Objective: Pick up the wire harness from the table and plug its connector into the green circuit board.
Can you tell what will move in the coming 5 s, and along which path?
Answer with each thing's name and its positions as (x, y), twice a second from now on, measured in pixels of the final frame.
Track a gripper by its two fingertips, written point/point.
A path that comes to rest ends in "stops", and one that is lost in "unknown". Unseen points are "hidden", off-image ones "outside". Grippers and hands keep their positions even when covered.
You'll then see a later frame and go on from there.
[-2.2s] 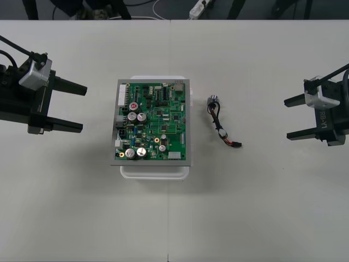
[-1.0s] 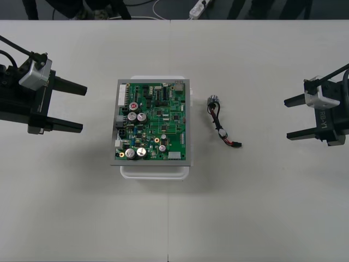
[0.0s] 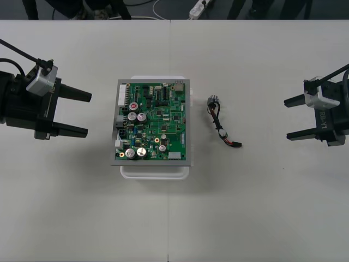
robot's left gripper: (84, 131)/(88, 100) (86, 129)/(90, 98) (85, 113)/(90, 80) (86, 101)/(94, 67) (99, 93)/(110, 59) (116, 79)/(125, 45) (148, 68)/(152, 36) (162, 71)/(165, 39) (166, 72)/(168, 40) stops
robot's right gripper: (288, 135)/(286, 107) (288, 135)/(286, 107) (288, 135)/(286, 107) (287, 135)/(285, 108) (282, 137)/(280, 109) (273, 147)/(270, 120) (267, 149)/(264, 124) (262, 150)/(259, 126) (253, 150)/(252, 126) (247, 151)/(248, 128) (245, 154)/(248, 132)

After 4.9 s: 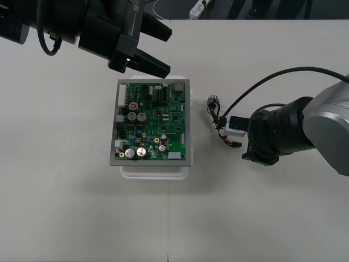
robot's right gripper: (245, 154)/(248, 132) (245, 154)/(248, 131) (241, 155)/(244, 133) (240, 156)/(244, 135) (239, 155)/(244, 135) (238, 156)/(242, 136) (237, 156)/(242, 136) (236, 156)/(240, 136) (235, 154)/(239, 138) (236, 148)/(237, 145) (233, 151)/(234, 148)

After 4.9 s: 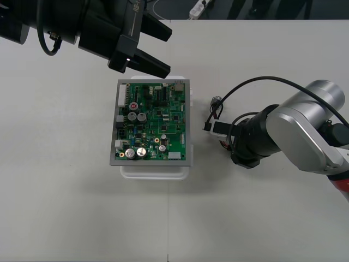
wire harness with connectors: (221, 124) (226, 126) (232, 119) (242, 116) (246, 123) (243, 114) (245, 108) (248, 103) (251, 101) (251, 103) (247, 109)
robot's left gripper: (166, 72)/(169, 40) (166, 72)/(169, 40) (166, 72)/(169, 40) (166, 72)/(169, 40) (165, 86)/(168, 56) (155, 78)/(157, 54) (122, 67)/(128, 41) (107, 55)/(115, 29) (90, 44)/(106, 16) (67, 69)/(95, 34) (52, 96)/(90, 58)
robot's right gripper: (234, 150)/(234, 147) (242, 151)/(242, 148) (251, 140)/(252, 137) (262, 138)/(262, 135) (268, 139)/(268, 136) (267, 132)/(266, 129) (268, 130)/(266, 128) (278, 123)/(275, 123) (290, 115)/(285, 117) (289, 119)/(285, 120) (292, 118)/(287, 120)

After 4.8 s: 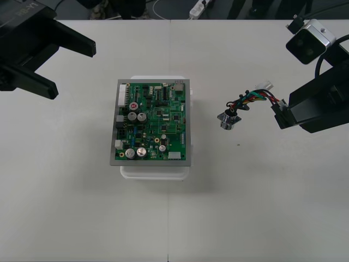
wire harness with connectors: (250, 105) (241, 114) (231, 123) (218, 127) (197, 121) (187, 147) (178, 152) (167, 144) (156, 135) (156, 134) (155, 144)
robot's left gripper: (57, 87)/(91, 51) (49, 97)/(89, 59) (46, 96)/(88, 58) (44, 94)/(87, 55) (43, 94)/(87, 55) (41, 104)/(87, 63) (40, 103)/(87, 63) (40, 105)/(87, 64) (39, 105)/(87, 64) (39, 107)/(87, 65) (38, 108)/(88, 66)
robot's right gripper: (288, 120)/(284, 122) (286, 124)/(281, 126) (268, 139)/(264, 141) (255, 145)/(251, 147) (230, 132)/(227, 135) (224, 160)/(221, 163) (215, 168)/(212, 171) (196, 152)/(194, 155) (186, 144)/(185, 148) (186, 145)/(185, 149) (188, 161)/(186, 164)

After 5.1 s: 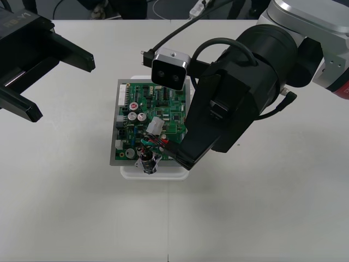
robot's left gripper: (38, 108)/(88, 66) (38, 109)/(88, 67) (36, 121)/(90, 75) (34, 144)/(94, 93) (47, 153)/(106, 101) (60, 158)/(117, 108) (74, 162)/(131, 114) (90, 157)/(145, 109) (103, 151)/(154, 105) (113, 155)/(162, 109) (118, 162)/(167, 115)

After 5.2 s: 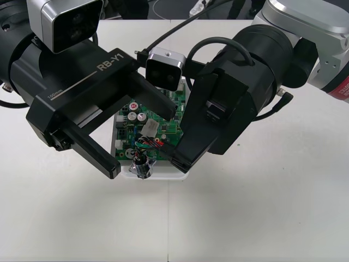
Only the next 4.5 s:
wire harness with connectors: (149, 149) (149, 149) (149, 150) (148, 153) (147, 157) (147, 158) (147, 158) (147, 157) (143, 152) (128, 148)
robot's left gripper: (118, 167)/(168, 118) (122, 179)/(172, 131) (127, 179)/(177, 129) (149, 158)/(161, 146) (155, 151)/(156, 150) (155, 151)/(156, 150) (156, 151)/(157, 150) (156, 151)/(157, 150) (153, 137)/(154, 136) (133, 128)/(134, 127)
robot's right gripper: (184, 163)/(182, 167) (184, 164)/(182, 167) (184, 164)/(182, 167) (184, 165)/(182, 168) (184, 167)/(182, 170) (184, 167)/(182, 171) (191, 156)/(176, 178) (188, 148)/(175, 171) (186, 136)/(175, 160) (208, 119)/(195, 144)

